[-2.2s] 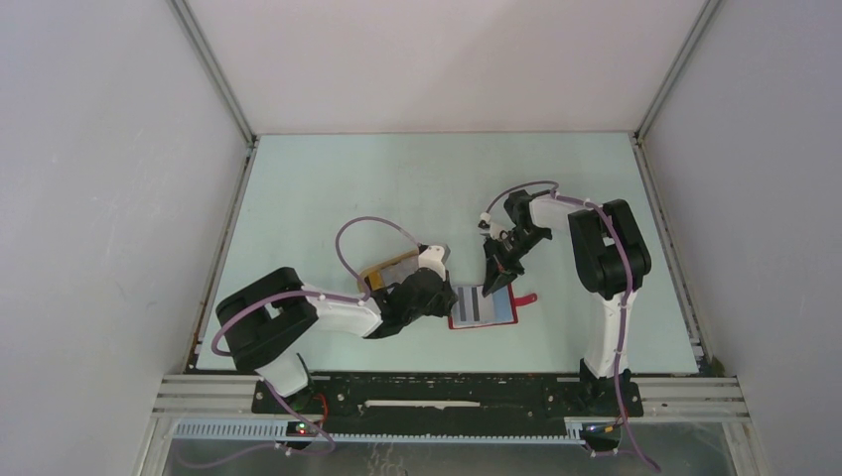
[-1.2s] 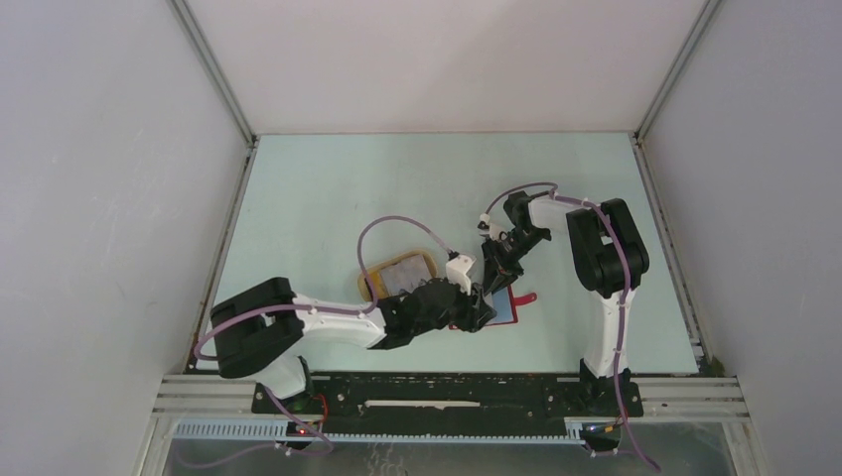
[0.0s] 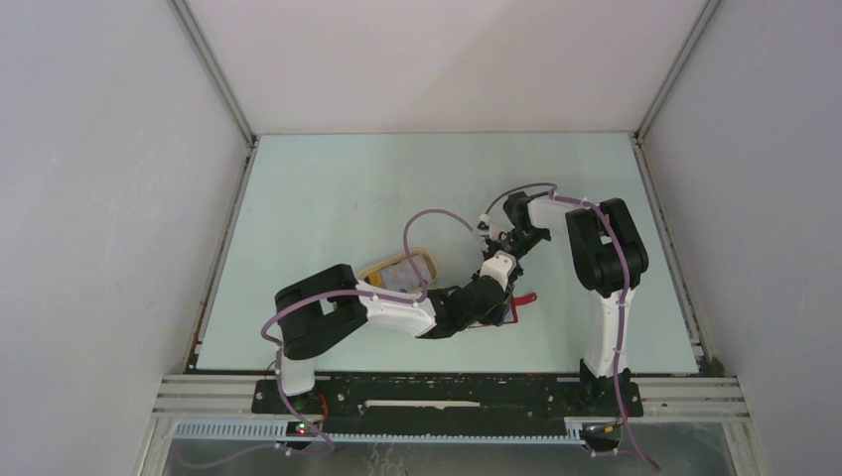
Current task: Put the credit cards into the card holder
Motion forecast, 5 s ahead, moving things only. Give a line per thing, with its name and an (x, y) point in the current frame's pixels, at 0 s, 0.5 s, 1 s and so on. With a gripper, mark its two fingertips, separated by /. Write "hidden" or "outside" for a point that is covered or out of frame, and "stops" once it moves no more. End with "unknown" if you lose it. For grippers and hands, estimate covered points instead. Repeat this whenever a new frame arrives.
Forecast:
robot's left gripper: (498, 300)/(509, 306) (499, 302)/(511, 308) (490, 300)/(502, 306) (485, 298)/(497, 303) (475, 294)/(488, 298) (465, 296)/(469, 297) (448, 305)/(451, 305) (443, 312)/(444, 312) (443, 312)/(444, 312) (445, 306)/(447, 307) (435, 289)/(441, 291)
robot's right gripper: (483, 295)/(485, 295) (482, 295)/(485, 295) (481, 294)/(485, 295) (482, 291)/(487, 293) (487, 279)/(492, 280) (488, 288)/(488, 288) (487, 296)/(487, 296) (482, 298)/(482, 298) (477, 297)/(477, 297) (482, 288)/(482, 288) (501, 247)/(501, 247)

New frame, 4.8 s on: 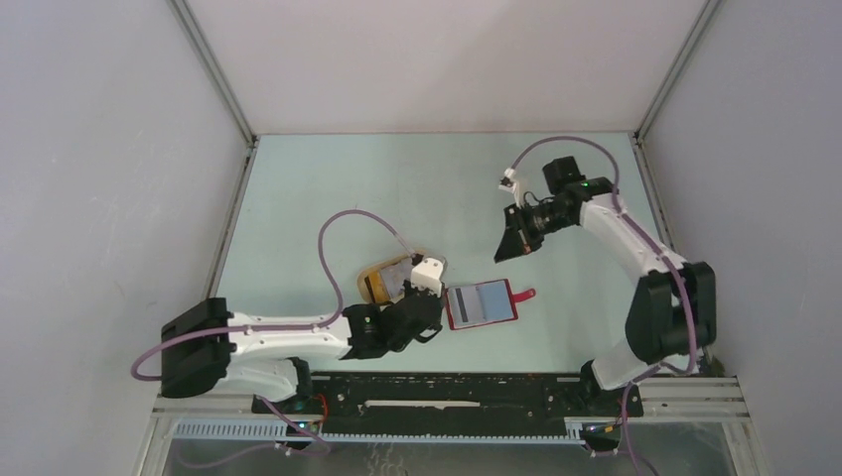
robot's left gripper: (441, 297)/(444, 299) (411, 270)/(432, 276) (387, 265)/(416, 268) (378, 263)/(406, 264) (350, 266)/(377, 261) (346, 276)/(368, 267) (353, 276)/(369, 269) (357, 279)/(370, 273) (365, 283)/(375, 279) stops
robot's right gripper: (494, 260)/(494, 260) (504, 227)/(512, 208) (488, 254)/(492, 229) (460, 258)/(467, 235) (407, 246)/(423, 230) (399, 267)/(419, 254) (402, 272)/(420, 261) (404, 273)/(426, 260) (408, 277)/(432, 262) (409, 279)/(433, 262) (413, 273)/(432, 260)

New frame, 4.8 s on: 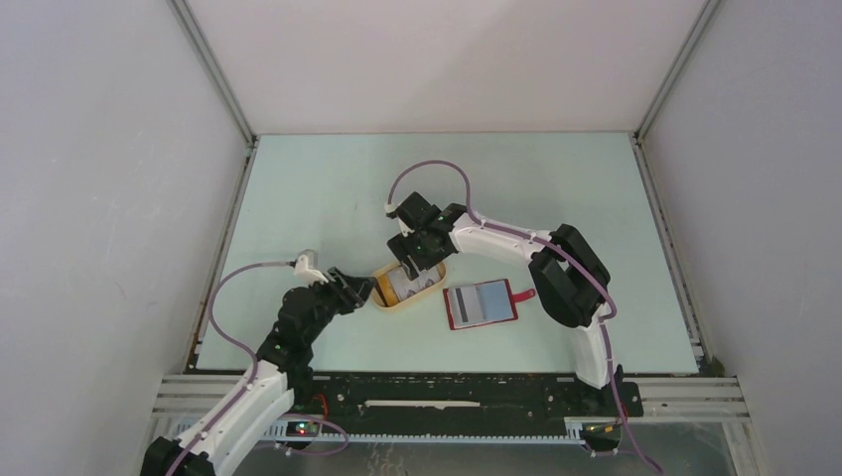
robot's left gripper: (364, 283)/(374, 279) (374, 287)/(384, 284) (379, 287)/(389, 285) (379, 287)/(389, 285) (379, 287)/(389, 285) (380, 287)/(390, 285) (380, 286)/(390, 284) (382, 287)/(392, 285) (384, 288)/(394, 286) (391, 284)/(395, 283) (394, 285)/(396, 284)

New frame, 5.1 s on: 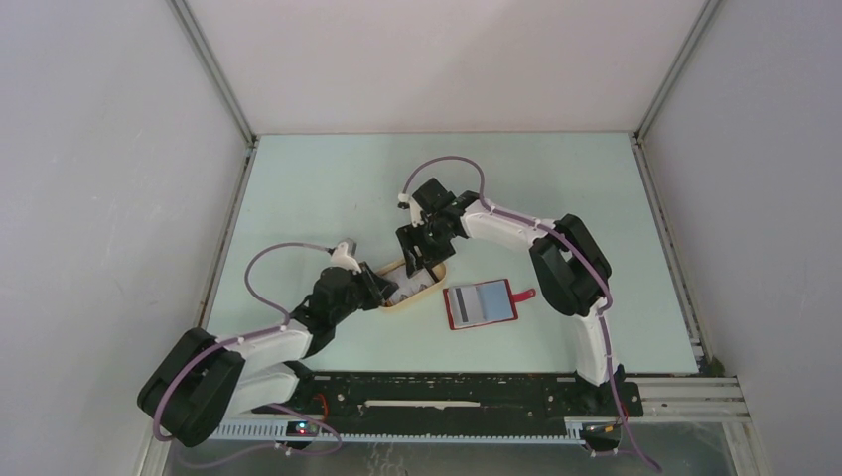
robot's left gripper: (394, 285)/(396, 285) (394, 286)/(394, 286) (396, 283)/(396, 283) (398, 282)/(398, 282) (398, 281)/(398, 281) (398, 281)/(398, 281) (390, 271)/(398, 269) (382, 279)/(397, 277) (390, 275)/(397, 273) (402, 269)/(402, 269) (402, 273)/(402, 273)
robot's right gripper: (410, 275)/(429, 267) (406, 280)/(423, 273) (406, 279)/(421, 275) (405, 274)/(418, 274) (406, 273)/(414, 274) (413, 276)/(413, 276) (414, 270)/(414, 270) stops

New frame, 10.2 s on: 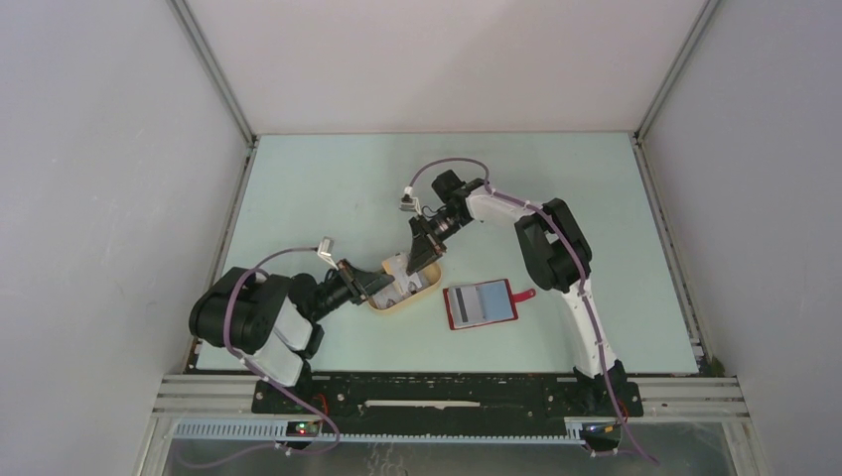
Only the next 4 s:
white patterned credit card: (404, 274) (406, 274) (408, 271) (411, 267) (412, 262) (417, 258) (429, 269) (438, 268) (441, 266)
robot's left gripper: (393, 275)/(393, 275) (390, 274)/(390, 274) (386, 272)/(386, 272) (385, 275)/(385, 275) (379, 269)/(381, 268) (357, 270)/(367, 267) (364, 272)/(375, 271) (400, 273)/(407, 280) (421, 252)/(426, 256)
robot's right gripper: (409, 271)/(410, 272) (409, 266)/(409, 266) (412, 265)/(412, 265) (415, 261)/(415, 261) (416, 256)/(416, 256) (419, 251)/(419, 251) (434, 262)/(434, 262) (446, 262)/(446, 262) (446, 262)/(446, 262)

